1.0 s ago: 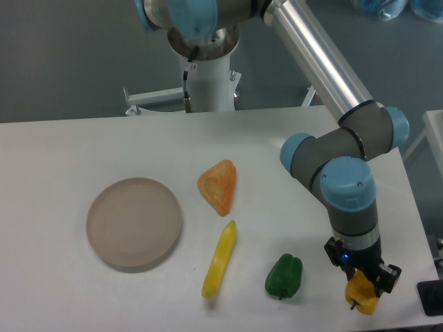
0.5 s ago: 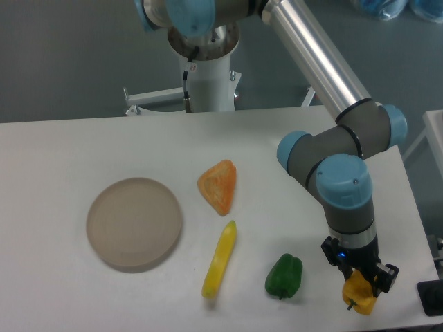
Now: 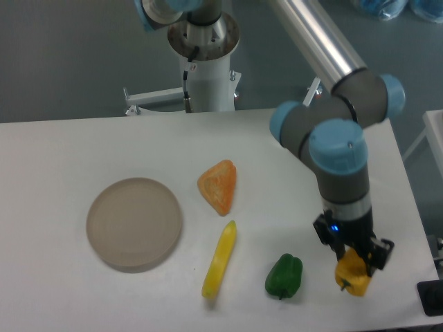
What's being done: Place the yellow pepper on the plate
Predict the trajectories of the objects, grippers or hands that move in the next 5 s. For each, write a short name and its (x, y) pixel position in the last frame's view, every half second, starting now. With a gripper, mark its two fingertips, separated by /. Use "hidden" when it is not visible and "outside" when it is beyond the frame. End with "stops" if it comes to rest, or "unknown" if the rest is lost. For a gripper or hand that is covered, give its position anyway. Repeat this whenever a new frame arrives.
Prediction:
yellow pepper: (354, 273) (291, 232) (204, 221) (159, 217) (145, 217) (135, 216) stops
gripper: (369, 274)/(350, 265) (305, 229)/(287, 222) (216, 220)/(198, 217) (168, 216)/(151, 213) (148, 218)/(133, 212) (145, 217)/(131, 211) (142, 218)/(128, 211) (142, 218)/(127, 211) (149, 219)/(120, 205) (160, 216)/(127, 203) (260, 208)/(223, 196)

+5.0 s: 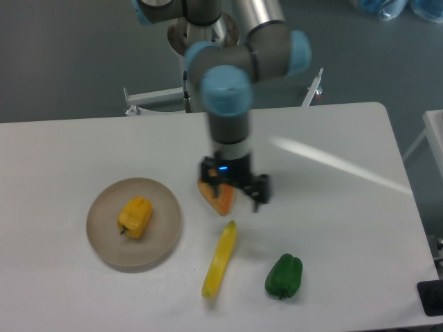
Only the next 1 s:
gripper: (260, 208)/(223, 196) (329, 203)/(292, 187) (350, 204)/(311, 188)

